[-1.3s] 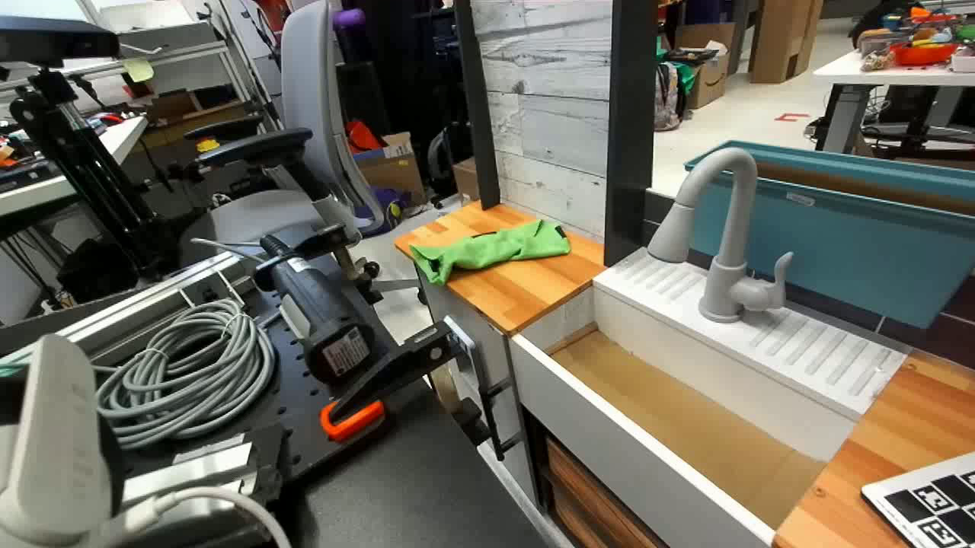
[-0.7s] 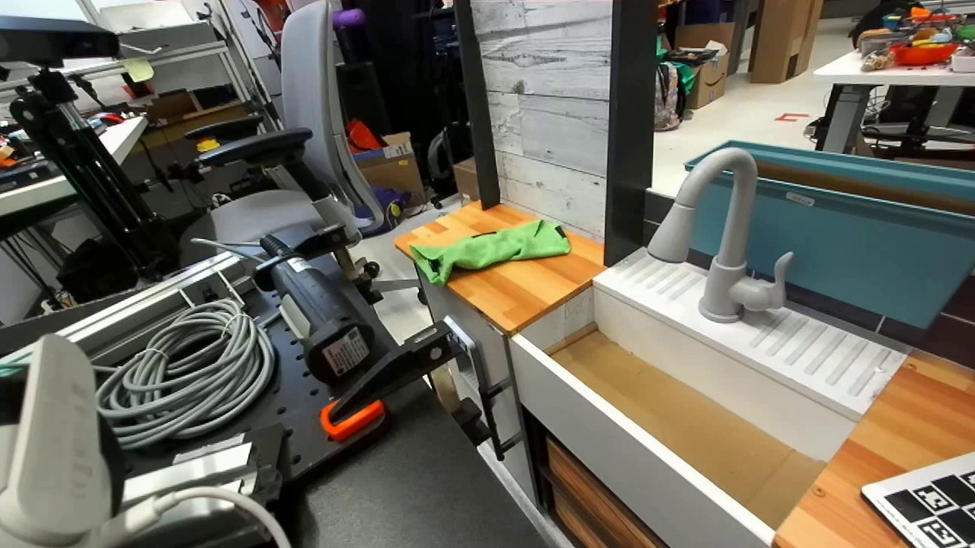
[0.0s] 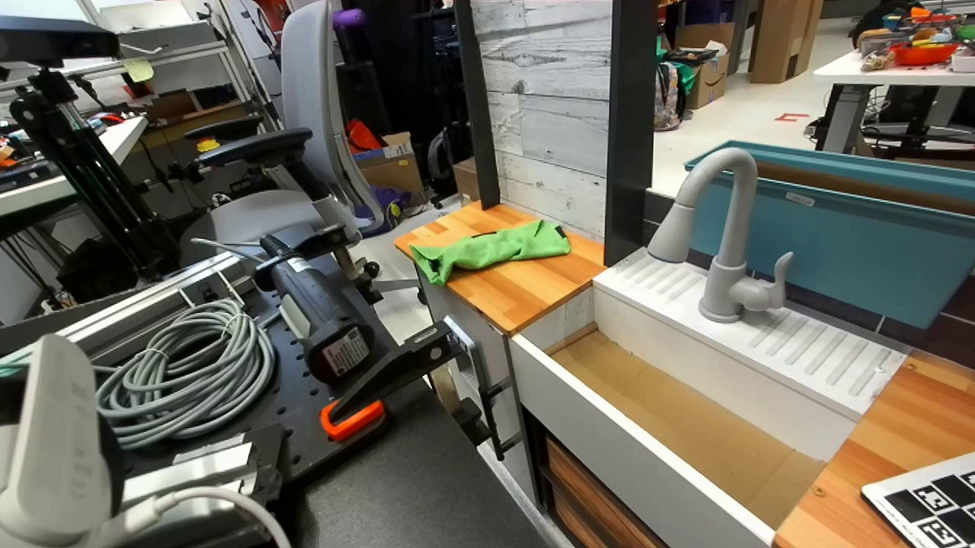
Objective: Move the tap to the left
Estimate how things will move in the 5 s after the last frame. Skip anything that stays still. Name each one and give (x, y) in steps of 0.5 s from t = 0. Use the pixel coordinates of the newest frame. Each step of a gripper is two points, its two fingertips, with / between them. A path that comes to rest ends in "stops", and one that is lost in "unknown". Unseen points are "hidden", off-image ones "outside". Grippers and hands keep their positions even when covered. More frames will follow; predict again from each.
gripper: outside outside outside outside (612, 5)/outside (664, 93)/(609, 67) (713, 179)/(652, 148) (714, 218)/(666, 193) (696, 221)/(680, 211) (679, 216)/(666, 206) (658, 191)/(652, 179)

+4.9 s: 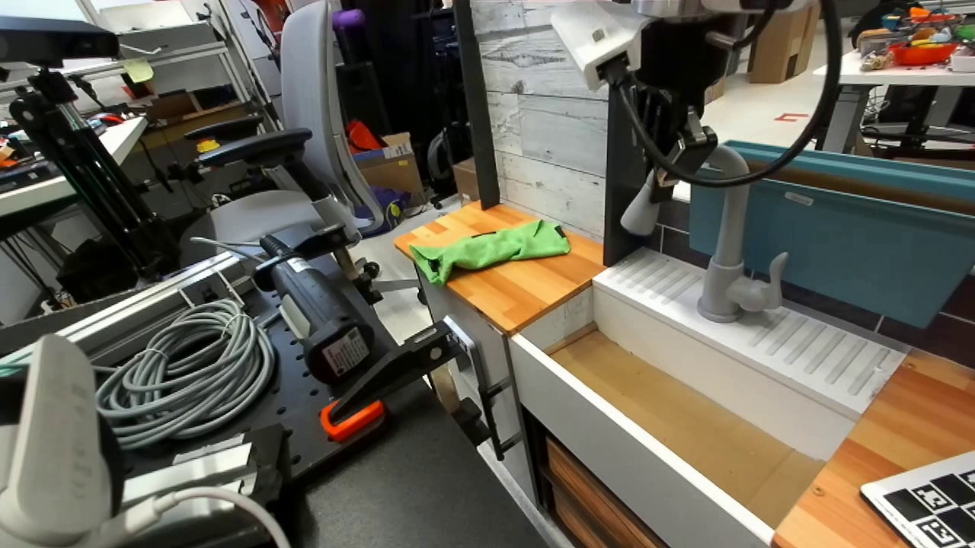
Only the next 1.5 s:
gripper: (660, 202)/(651, 190) (669, 177)/(666, 164) (667, 175)/(658, 139) (658, 171)/(638, 122)

